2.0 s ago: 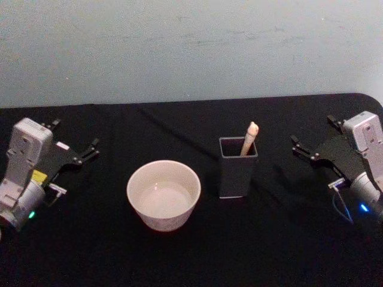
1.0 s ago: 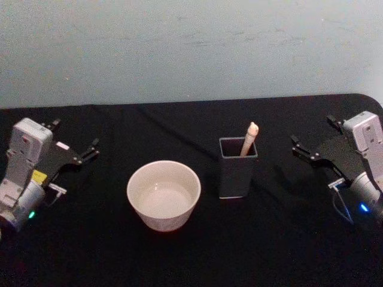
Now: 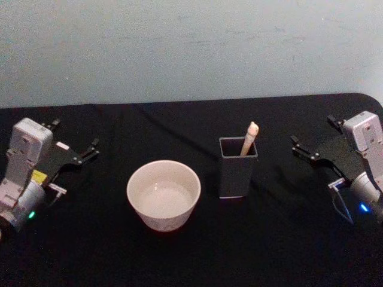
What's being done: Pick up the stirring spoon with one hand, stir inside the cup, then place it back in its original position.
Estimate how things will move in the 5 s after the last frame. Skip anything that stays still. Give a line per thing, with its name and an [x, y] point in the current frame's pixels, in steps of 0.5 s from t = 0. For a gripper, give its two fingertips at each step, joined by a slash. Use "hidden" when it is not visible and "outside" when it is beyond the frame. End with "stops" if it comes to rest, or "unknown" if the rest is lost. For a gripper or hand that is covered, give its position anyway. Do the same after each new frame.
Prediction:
metal spoon with cream handle: [244, 154] [244, 154] [244, 154] [244, 154] [244, 154] [244, 154] [244, 154] [244, 154] [243, 153] [241, 144] [244, 122]
robot's right gripper: [296, 139]/[330, 120] [295, 137]/[329, 118] [281, 144]/[312, 126] [249, 148]/[279, 130] [234, 136]/[263, 122] [231, 133]/[260, 119] [233, 131]/[258, 119] [240, 128]/[251, 122] [240, 129]/[246, 125] [238, 118]/[244, 113] [244, 89]/[251, 85]

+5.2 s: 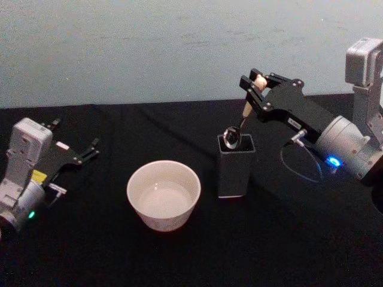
metal spoon with cream handle: [245, 112] [229, 105] [196, 124] [179, 145] [170, 163] [174, 166] [179, 169] [174, 185] [162, 179] [165, 167] [175, 170]
robot's right gripper: [246, 80]/[253, 75] [232, 69]/[239, 64] [192, 92]/[198, 86] [168, 126]/[173, 118] [156, 140]/[161, 132] [152, 143]/[157, 136] [166, 144]/[171, 136] [163, 166]/[167, 157] [145, 156]/[150, 148] [155, 142]/[160, 134] [166, 142]/[171, 134]

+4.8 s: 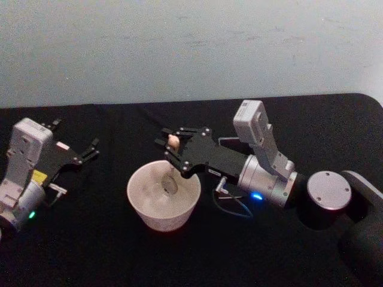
metal spoon with cream handle: [171, 165] [180, 177] [176, 175] [169, 170] [172, 166] [179, 173] [169, 184] [158, 176] [163, 165] [174, 167] [180, 170]
robot's right gripper: [160, 141]/[165, 134] [172, 151]/[177, 143] [155, 167]/[159, 158] [150, 145]/[156, 138] [160, 141]/[165, 134] [173, 147]/[178, 139] [158, 164]/[163, 156] [143, 149]/[148, 141] [153, 139]/[158, 132] [165, 138]/[171, 131] [174, 155]/[179, 148]

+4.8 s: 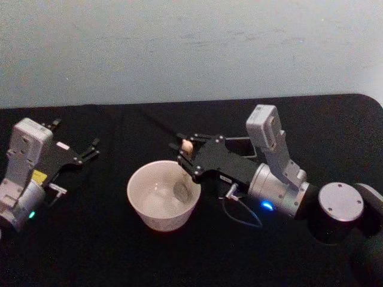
metal spoon with cream handle: [184, 171] [175, 168] [166, 166] [163, 163] [170, 158] [187, 141] [218, 112] [239, 111] [252, 118] [244, 132] [238, 148]
robot's right gripper: [174, 146]/[179, 140] [166, 160]/[172, 153] [147, 150]/[152, 143] [155, 136]/[161, 130] [158, 136]/[164, 129] [179, 109]/[185, 102] [216, 78]/[222, 71] [247, 75]/[254, 69] [251, 87]/[257, 81] [240, 104]/[246, 98] [233, 120]/[239, 114]

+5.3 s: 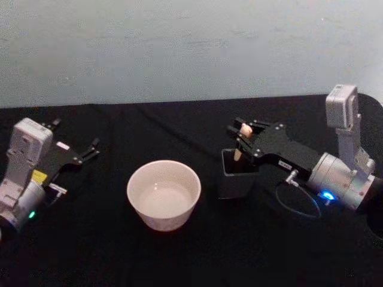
metal spoon with cream handle: [237, 156] [238, 156] [239, 156] [239, 158] [239, 160] [241, 158] [244, 156] stops
robot's right gripper: [231, 129]/[237, 123] [232, 129]/[238, 124] [234, 130]/[239, 125] [234, 134]/[240, 128] [234, 135]/[240, 130] [230, 138]/[242, 126] [224, 143]/[248, 121] [228, 128]/[255, 105] [268, 97]/[303, 83] [264, 133]/[297, 119] [264, 133]/[297, 118]

